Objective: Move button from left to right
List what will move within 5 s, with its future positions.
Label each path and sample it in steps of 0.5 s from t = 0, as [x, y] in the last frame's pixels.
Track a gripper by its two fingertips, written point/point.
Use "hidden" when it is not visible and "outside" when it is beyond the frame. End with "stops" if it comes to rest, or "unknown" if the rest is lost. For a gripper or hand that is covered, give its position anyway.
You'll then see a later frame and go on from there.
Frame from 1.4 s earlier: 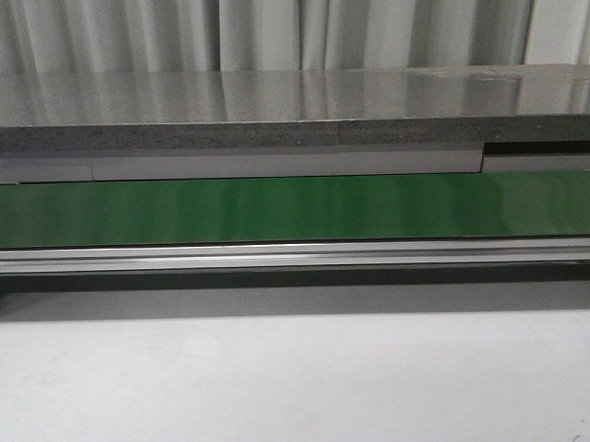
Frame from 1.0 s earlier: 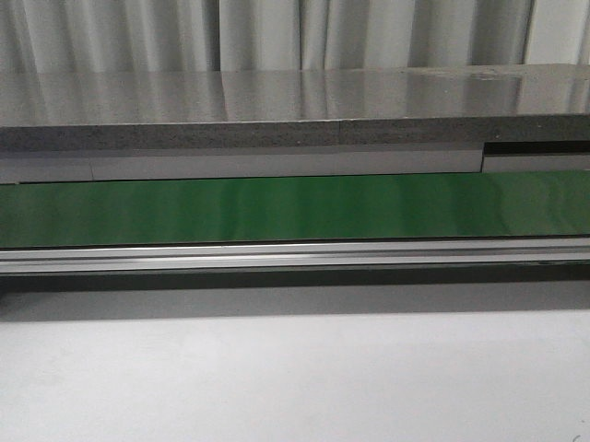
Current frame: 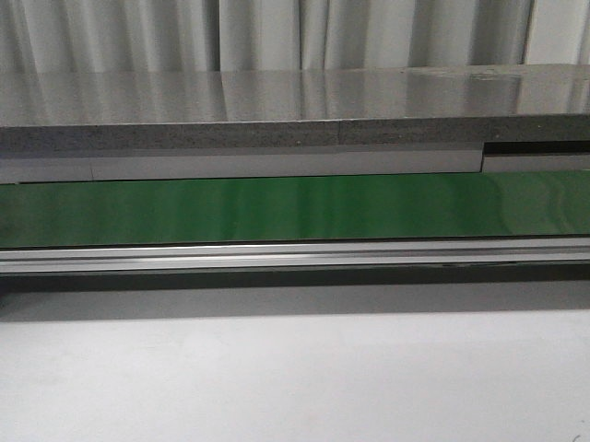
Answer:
black push button with yellow cap: hidden [1, 192] [22, 195] [48, 198] [84, 200] [128, 198] [172, 198] [215, 197] [258, 196] [301, 195] [346, 194]

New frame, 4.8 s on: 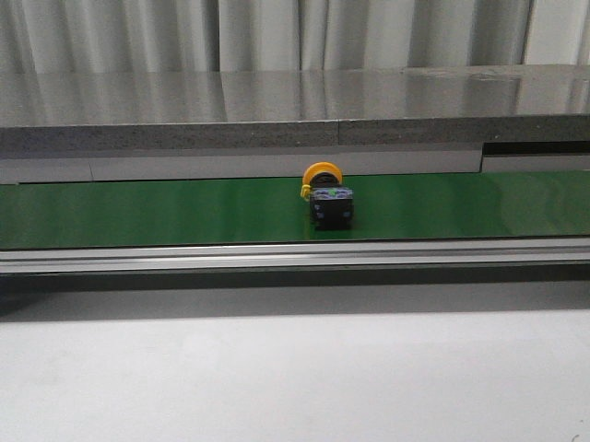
black push button with yellow cap: [327, 194] [374, 193] [418, 192] [459, 192] [503, 191] [549, 192] [553, 169] [556, 147] hidden hidden hidden
robot's right gripper: outside outside outside outside [558, 108]/outside [530, 182]/outside [539, 193]/[579, 191] [556, 150]/outside outside outside outside

